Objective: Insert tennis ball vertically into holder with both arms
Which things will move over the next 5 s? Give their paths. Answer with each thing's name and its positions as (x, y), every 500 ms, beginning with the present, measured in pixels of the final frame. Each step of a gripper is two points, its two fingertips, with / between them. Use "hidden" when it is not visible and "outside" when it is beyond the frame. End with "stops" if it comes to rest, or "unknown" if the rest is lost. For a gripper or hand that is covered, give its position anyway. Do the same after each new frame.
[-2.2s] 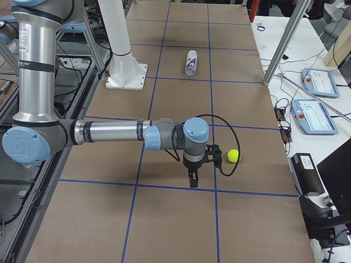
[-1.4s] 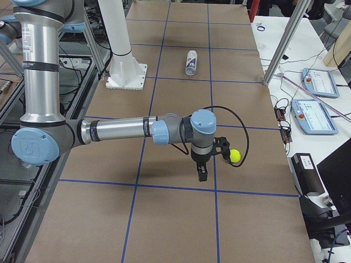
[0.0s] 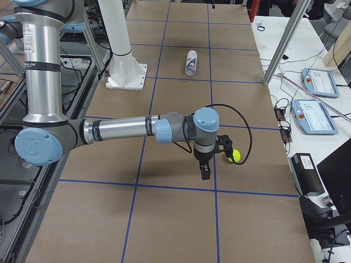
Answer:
robot's left gripper: (218, 3)/(212, 8) (223, 19)/(214, 23) (223, 35)/(212, 38) (211, 46)/(199, 49) (203, 53)/(190, 55) (200, 58)/(188, 60) (199, 62)/(187, 64) (198, 65)/(186, 66) (197, 67)/(185, 68) (195, 69)/(184, 70) (195, 70)/(183, 71)

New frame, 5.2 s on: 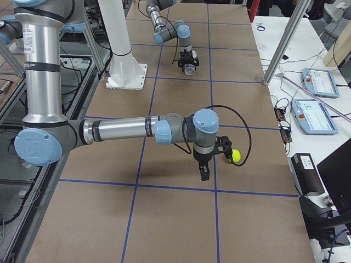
white tennis ball can: (191, 62) (191, 62) (192, 62) (193, 63) (194, 63) (195, 62) (197, 57) (200, 57) (203, 58) (206, 58) (205, 63)
robot's left gripper: (195, 70)/(183, 71) (195, 71)/(184, 71) (196, 72)/(185, 73) (198, 71)/(187, 71) (198, 71)/(188, 72) (199, 70)/(190, 71) (203, 62)/(193, 64) (203, 53)/(191, 56) (204, 47)/(192, 49) (210, 48)/(199, 52) (212, 55)/(202, 59)
robot's right gripper: (200, 160)/(204, 178) (200, 160)/(203, 178) (200, 160)/(204, 178) (200, 160)/(204, 178) (201, 159)/(204, 177) (201, 159)/(205, 177) (201, 159)/(205, 177) (201, 159)/(205, 177) (201, 158)/(205, 176) (202, 155)/(206, 173) (203, 151)/(207, 169)

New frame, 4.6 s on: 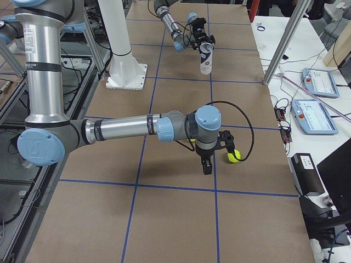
white tennis ball can: (206, 59) (205, 64) (202, 65) (199, 66) stops
robot's left gripper: (212, 49)/(200, 53) (212, 56)/(202, 59) (208, 54)/(198, 57) (206, 56)/(195, 58) (205, 57)/(195, 59) (207, 57)/(196, 59) stops
robot's right gripper: (202, 154)/(206, 172) (203, 151)/(207, 169) (203, 151)/(208, 169) (203, 151)/(208, 169) (203, 151)/(208, 169) (203, 150)/(208, 168) (203, 151)/(207, 169) (203, 151)/(207, 169) (203, 150)/(207, 168) (206, 140)/(208, 157) (206, 127)/(205, 141)

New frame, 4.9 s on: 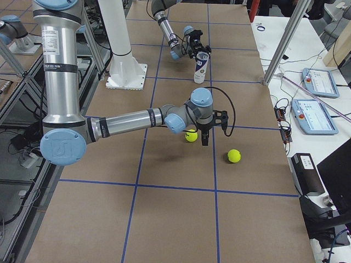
yellow tennis ball: (191, 135) (191, 135) (191, 135) (191, 135) (192, 135) (194, 129) (200, 107) (206, 83) (209, 65) (211, 47) (209, 45)
robot's right gripper: (207, 129)/(206, 144) (203, 124)/(201, 137) (197, 126)/(196, 138) (193, 130)/(191, 142) (191, 132)/(190, 143) (192, 129)/(192, 137) (201, 109)/(201, 117) (206, 77)/(205, 85) (207, 55)/(204, 64) (210, 44)/(207, 52) (209, 44)/(205, 51)

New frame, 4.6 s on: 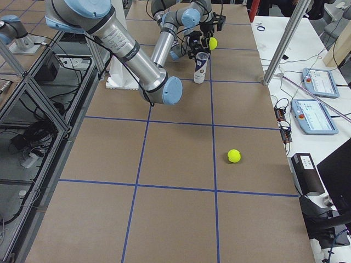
yellow tennis ball: (211, 43) (209, 45) (206, 47) (205, 48) hidden hidden hidden hidden hidden hidden hidden
robot's right gripper: (211, 43)/(208, 50) (208, 45)/(204, 51) (205, 46)/(202, 53) (206, 44)/(201, 53) (205, 44)/(201, 53) (211, 50)/(208, 59) (218, 64)/(218, 74) (228, 81)/(229, 91) (239, 101)/(243, 112) (248, 121)/(254, 134) (245, 134)/(250, 148)

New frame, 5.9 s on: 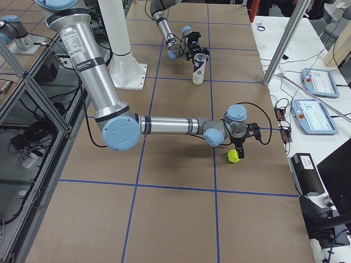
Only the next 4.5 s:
yellow tennis ball: (234, 156) (236, 152) (237, 148) (236, 135) (233, 111) (220, 79) (210, 63) (204, 52) hidden hidden
robot's right gripper: (236, 144)/(240, 158) (232, 150)/(235, 162) (233, 150)/(236, 160) (236, 132)/(238, 142) (232, 107)/(232, 117) (219, 76)/(217, 85) (211, 57)/(207, 64) (204, 50)/(201, 56) (204, 49)/(200, 56) (204, 46)/(200, 56)

